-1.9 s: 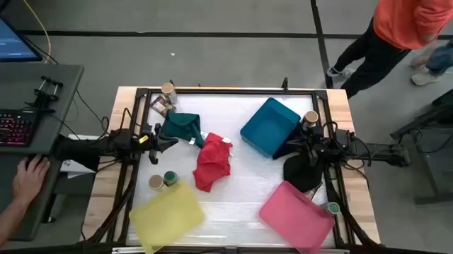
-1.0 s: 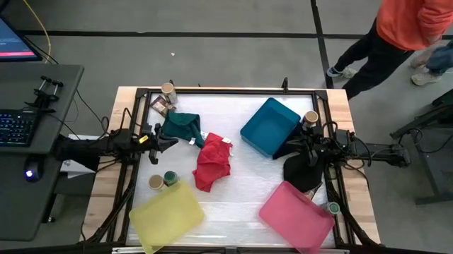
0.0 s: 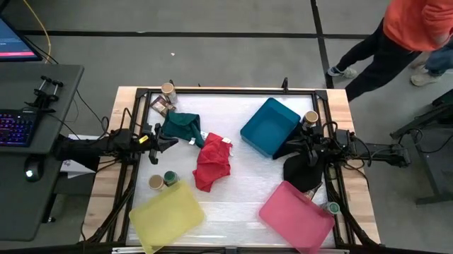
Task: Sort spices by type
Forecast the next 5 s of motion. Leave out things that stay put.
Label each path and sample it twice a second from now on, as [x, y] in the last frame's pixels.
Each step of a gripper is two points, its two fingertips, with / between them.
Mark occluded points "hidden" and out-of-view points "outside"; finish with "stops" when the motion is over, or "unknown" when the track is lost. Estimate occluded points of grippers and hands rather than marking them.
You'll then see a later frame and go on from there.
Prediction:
robot's right gripper: [285, 143]/[285, 143] [285, 143]/[285, 143] [285, 143]/[285, 143] [285, 143]/[285, 143] [311, 119]/[311, 119] [296, 135]/[296, 134] [326, 182]/[332, 177] [329, 203]/[337, 198] [333, 204]/[341, 198] [326, 205]/[333, 200] [328, 205]/[336, 198]

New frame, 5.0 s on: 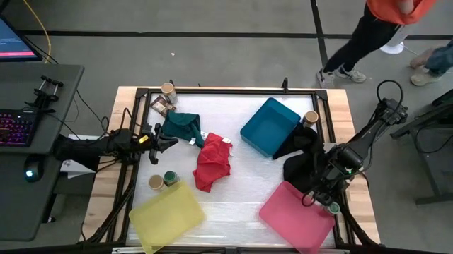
green-lidded spice jar: [328, 208] [329, 209] [330, 210] [331, 210] [331, 209] [335, 208] [325, 187] [305, 153] [289, 124] [289, 121] [288, 117]
robot's right gripper: [328, 205]/[336, 198] [329, 208]/[338, 201] [330, 210]/[338, 203] [332, 214]/[340, 205] [333, 214]/[340, 206] [336, 215]/[341, 206] [312, 201]/[317, 194] [281, 155]/[287, 150] [285, 127]/[293, 124] [287, 125]/[296, 123] [287, 120]/[299, 118]

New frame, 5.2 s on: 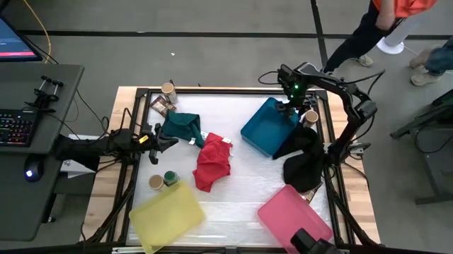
robot's left gripper: [178, 141]/[178, 141] [178, 141]/[178, 141] [178, 141]/[178, 141] [176, 138]/[176, 138] [172, 124]/[172, 124] [163, 110]/[159, 115] [177, 146]/[177, 157] [174, 171]/[173, 183] stops
robot's right gripper: [286, 120]/[298, 117] [282, 120]/[291, 116] [255, 141]/[257, 132] [233, 155]/[239, 148] [234, 156]/[239, 148] [244, 160]/[250, 150] [246, 156]/[252, 146] stops

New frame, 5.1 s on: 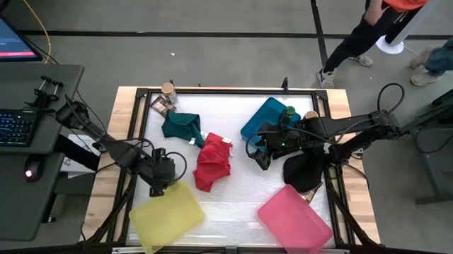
green-lidded spice jar: [172, 179] [173, 178] [190, 163] [221, 141] [238, 136] [254, 131] [252, 134] [251, 133] [251, 133] hidden hidden
robot's left gripper: [171, 170]/[171, 182] [172, 170]/[172, 181] [184, 155]/[184, 163] [230, 129]/[231, 137] [253, 126]/[254, 133] [250, 124]/[252, 133] [251, 124]/[254, 134] [239, 110]/[241, 123] [210, 117]/[213, 122] [201, 125]/[201, 125] [201, 125]/[201, 125]
robot's right gripper: [249, 155]/[255, 145] [249, 155]/[255, 145] [252, 146]/[258, 136] [260, 120]/[270, 114] [265, 111]/[276, 107] [265, 111]/[276, 108] [265, 111]/[276, 108] [266, 107]/[278, 104] [248, 118]/[252, 116] [241, 133]/[242, 133] [246, 133]/[246, 133]

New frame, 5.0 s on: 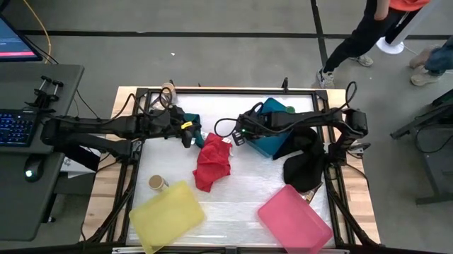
robot's right gripper: [246, 133]/[246, 133] [248, 132]/[248, 132] [245, 135]/[245, 135] [243, 130]/[243, 130] [242, 128]/[252, 122] [245, 131]/[259, 124] [245, 132]/[259, 126] [248, 132]/[256, 129] [267, 128]/[275, 123] [272, 128]/[277, 121] [279, 125]/[285, 119]

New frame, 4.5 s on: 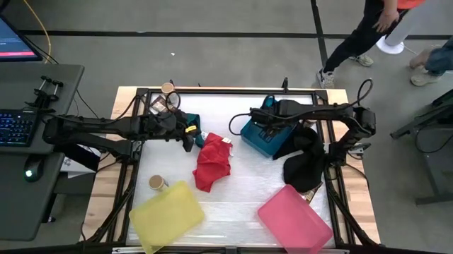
robot's right gripper: [272, 128]/[277, 121] [279, 125]/[285, 119] [280, 126]/[286, 120] [280, 123]/[287, 116] [282, 123]/[289, 116] [299, 115]/[309, 109] [310, 109]/[322, 108] [302, 117]/[315, 115] [303, 117]/[318, 116] [301, 122]/[314, 118] [300, 127]/[311, 121]

